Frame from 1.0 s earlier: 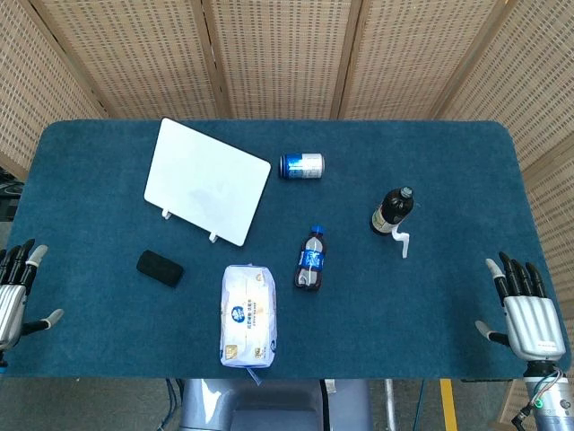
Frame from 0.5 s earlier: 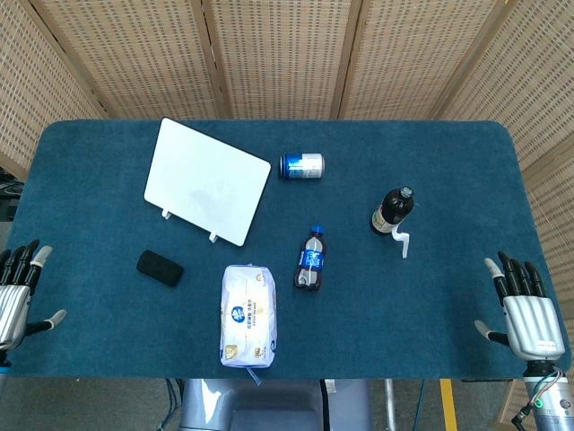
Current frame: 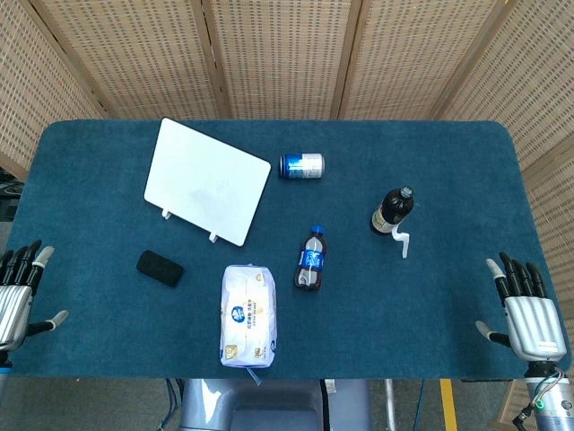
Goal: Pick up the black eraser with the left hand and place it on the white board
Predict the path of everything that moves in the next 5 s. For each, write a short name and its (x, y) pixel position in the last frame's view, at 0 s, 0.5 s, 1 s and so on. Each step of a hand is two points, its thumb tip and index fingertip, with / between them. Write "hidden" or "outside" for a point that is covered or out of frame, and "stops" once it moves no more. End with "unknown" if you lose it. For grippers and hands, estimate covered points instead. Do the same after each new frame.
black eraser: (161, 268) (161, 268) (161, 268) (161, 268) (161, 268) (161, 268) (161, 268) (163, 253) (162, 216) (174, 181) (200, 174)
left hand: (66, 312)/(52, 248) (74, 307)/(64, 242) (99, 286)/(103, 234) (128, 279)/(138, 236) (148, 282)/(161, 242) (152, 285)/(168, 247) (155, 285)/(169, 254) (158, 269)/(170, 238) (156, 234)/(165, 201) (167, 200)/(175, 166) (192, 193)/(203, 160)
right hand: (477, 323)/(488, 260) (475, 322)/(486, 260) (474, 321)/(485, 259) (475, 320)/(487, 257) (480, 318)/(495, 255) (483, 316)/(500, 253) (486, 314)/(506, 251) (485, 314)/(506, 251) (484, 313)/(504, 251) stops

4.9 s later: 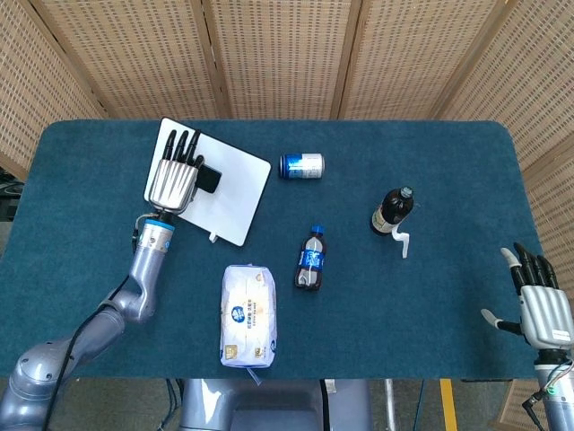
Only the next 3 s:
left hand: (191, 193)/(201, 161) (198, 191)/(210, 159) (198, 192)/(210, 159) (200, 194)/(212, 154) (198, 203)/(207, 149) (137, 275)/(137, 216) (101, 303)/(95, 242)
right hand: (483, 311)/(502, 249) (481, 309)/(500, 248) (481, 308)/(502, 247) (483, 307)/(506, 246) (483, 308)/(506, 246) (477, 314)/(494, 251) (473, 315)/(488, 253)

